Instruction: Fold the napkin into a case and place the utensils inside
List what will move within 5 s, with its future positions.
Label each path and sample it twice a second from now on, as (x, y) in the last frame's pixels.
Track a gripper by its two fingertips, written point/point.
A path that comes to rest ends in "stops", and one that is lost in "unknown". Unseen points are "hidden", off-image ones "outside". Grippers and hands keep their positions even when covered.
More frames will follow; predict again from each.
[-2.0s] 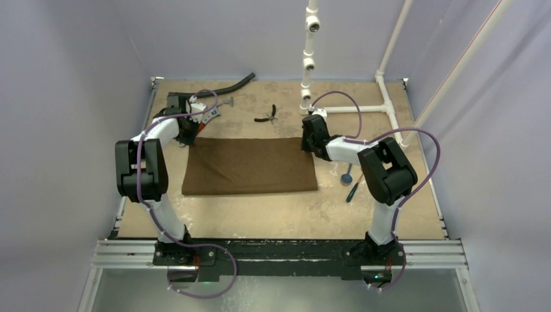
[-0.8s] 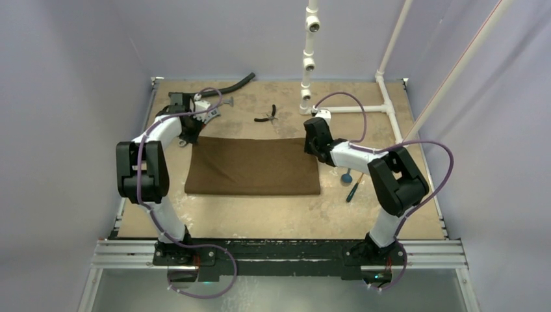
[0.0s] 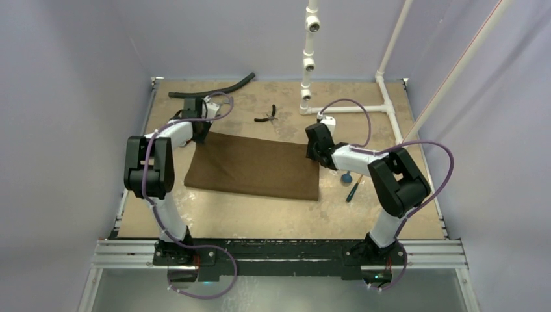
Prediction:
brown cloth napkin: (255, 166) (255, 166) (259, 165) (261, 165) (261, 165) (260, 165) (255, 165) (253, 165) (253, 165) (252, 163) (242, 163)
robot's left gripper: (198, 139)/(199, 139) (198, 132)/(202, 134) (206, 139)/(209, 141) (207, 147)/(209, 149) (216, 136)/(218, 137) (245, 182)/(245, 183) (239, 180)/(239, 181) (232, 160)/(233, 161) (205, 164)/(206, 166) (204, 169)/(205, 170) (210, 167)/(210, 167)
robot's right gripper: (311, 151)/(319, 152) (305, 142)/(311, 142) (312, 147)/(319, 148) (310, 153)/(326, 157) (308, 181)/(308, 181) (299, 193)/(299, 193) (299, 189)/(303, 190) (305, 182)/(318, 187) (308, 191)/(316, 195) (314, 178)/(314, 178) (274, 163)/(274, 163)

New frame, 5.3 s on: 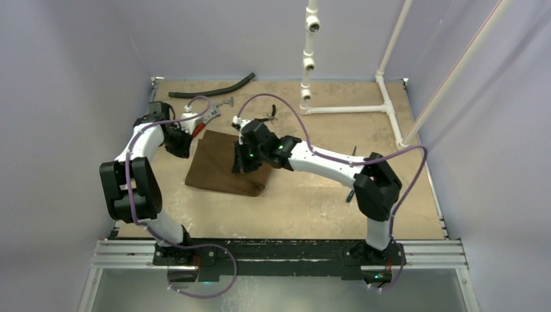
brown cloth napkin: (231, 164) (229, 164) (226, 163) (220, 166) (220, 166) (220, 166) (220, 167) (225, 171) (233, 178) stops
robot's left gripper: (189, 156)/(189, 156) (189, 174)/(189, 174) (190, 174)/(190, 175) (185, 171)/(185, 171) (184, 160)/(184, 161) (198, 155)/(199, 155) (196, 148)/(197, 149) (197, 151)/(203, 153) (196, 158)/(214, 165) (206, 159)/(208, 160) (210, 162)/(211, 162)
robot's right gripper: (234, 170)/(234, 170) (221, 160)/(221, 160) (190, 157)/(190, 157) (197, 187)/(209, 182) (227, 131)/(239, 128) (245, 163)/(258, 160) (244, 174)/(249, 174) (258, 185)/(258, 185) (262, 187)/(264, 187) stops

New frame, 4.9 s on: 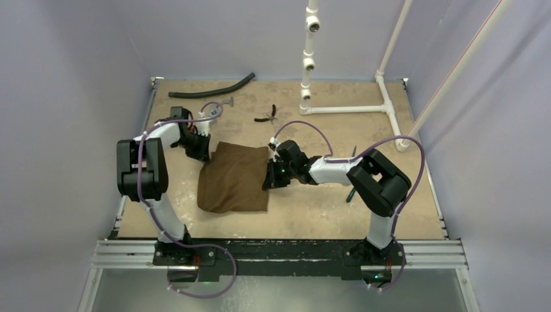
robot's left gripper: (209, 162)/(210, 162) (211, 145)/(212, 146) (201, 155)/(215, 162) (199, 163)/(210, 166) (207, 163)/(208, 164) (209, 156)/(210, 156) (209, 145)/(210, 145) (212, 139)/(213, 139) (208, 131)/(224, 142) (219, 142)/(224, 144) (216, 136)/(223, 140)
robot's right gripper: (263, 187)/(264, 187) (263, 187)/(264, 187) (262, 186)/(264, 186) (261, 186)/(263, 186) (261, 186)/(263, 186) (259, 186)/(264, 186) (262, 188)/(269, 188) (247, 169)/(250, 169) (248, 177)/(250, 177) stops

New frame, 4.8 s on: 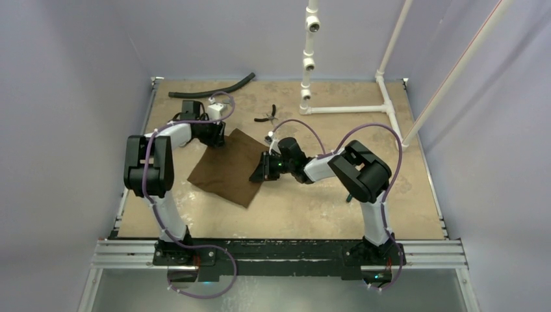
robot's left gripper: (218, 141)/(225, 144) (215, 136)/(223, 139) (218, 137)/(223, 139) (222, 137)/(223, 138) (225, 135)/(225, 135) (229, 133)/(229, 133) (240, 162)/(240, 162) (240, 186)/(241, 186) (229, 156)/(234, 175) (227, 142)/(230, 166) (230, 157)/(229, 183)
robot's right gripper: (250, 179)/(251, 179) (250, 180)/(252, 180) (251, 182)/(252, 182) (251, 182)/(252, 182) (251, 183)/(252, 183) (250, 181)/(251, 182) (261, 157)/(263, 158) (268, 149)/(270, 149) (261, 156)/(265, 156) (262, 161)/(264, 161) (262, 161)/(264, 161)

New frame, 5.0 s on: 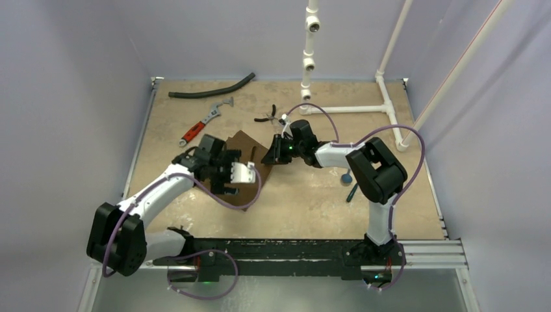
robot's left gripper: (230, 162)/(228, 188) (232, 163)/(228, 182) (230, 167)/(226, 180) (228, 169)/(227, 174) (225, 172)/(225, 173) (229, 165)/(229, 166) (229, 174)/(228, 175) (228, 182)/(227, 183) (228, 182)/(225, 188) (224, 176)/(222, 181) (222, 173)/(221, 177)
robot's right gripper: (262, 161)/(264, 161) (262, 162)/(265, 162) (261, 161)/(264, 161) (262, 162)/(264, 162) (262, 163)/(264, 163) (263, 162)/(266, 163) (268, 160)/(270, 161) (271, 159)/(271, 159) stops

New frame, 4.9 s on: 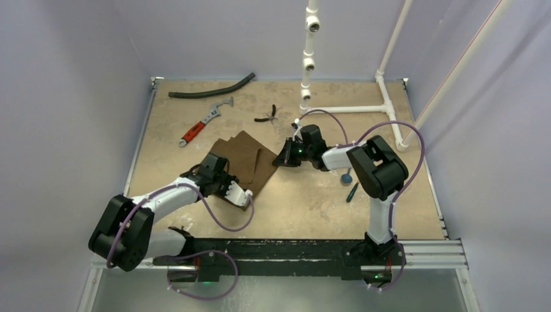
robot's left gripper: (223, 174)/(221, 178) (223, 171)/(222, 171) (222, 169)/(222, 170) (223, 182)/(223, 183) (220, 188)/(219, 189) (219, 194)/(219, 195) (219, 191)/(219, 192) (221, 184)/(218, 191) (214, 175)/(213, 181) (205, 173)/(205, 177) (205, 170)/(206, 175)
robot's right gripper: (273, 162)/(274, 163) (273, 163)/(273, 163) (273, 163)/(274, 163) (274, 163)/(274, 163) (275, 163)/(275, 163) (275, 162)/(275, 162) (272, 154)/(278, 154) (246, 188)/(253, 187) (244, 192)/(245, 191) (245, 194)/(246, 193) (256, 173)/(260, 172)

